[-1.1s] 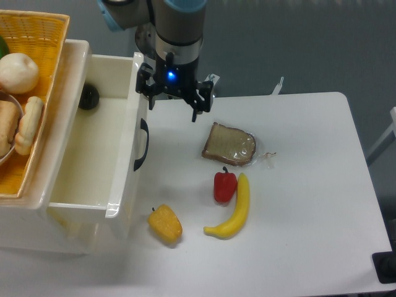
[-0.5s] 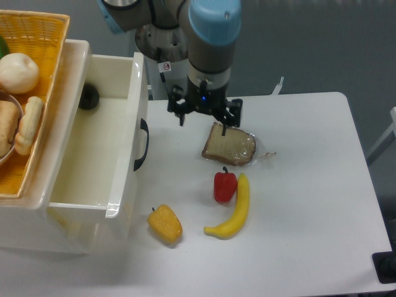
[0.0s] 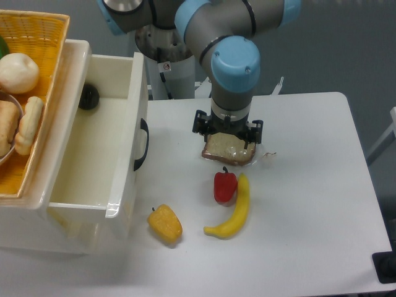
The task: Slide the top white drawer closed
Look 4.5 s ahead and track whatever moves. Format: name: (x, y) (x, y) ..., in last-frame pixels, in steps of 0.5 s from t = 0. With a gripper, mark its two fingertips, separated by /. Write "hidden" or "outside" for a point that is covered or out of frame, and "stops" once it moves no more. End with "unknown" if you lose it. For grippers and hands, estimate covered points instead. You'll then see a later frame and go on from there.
white drawer with black handle: (102, 136) (102, 136) (102, 136) (101, 136) (92, 135) (85, 135) (78, 134) (73, 134) stops
black ball: (88, 97) (88, 97) (88, 97) (88, 97) (80, 97) hidden hidden hidden hidden hidden
gripper: (245, 145)/(209, 139) (233, 154)/(198, 154) (207, 165)/(172, 163) (192, 168)/(158, 164) (181, 169)/(146, 164) (167, 170)/(131, 163) (160, 169)/(124, 161) (154, 168)/(119, 159) (160, 168)/(125, 160) (213, 167)/(177, 159)

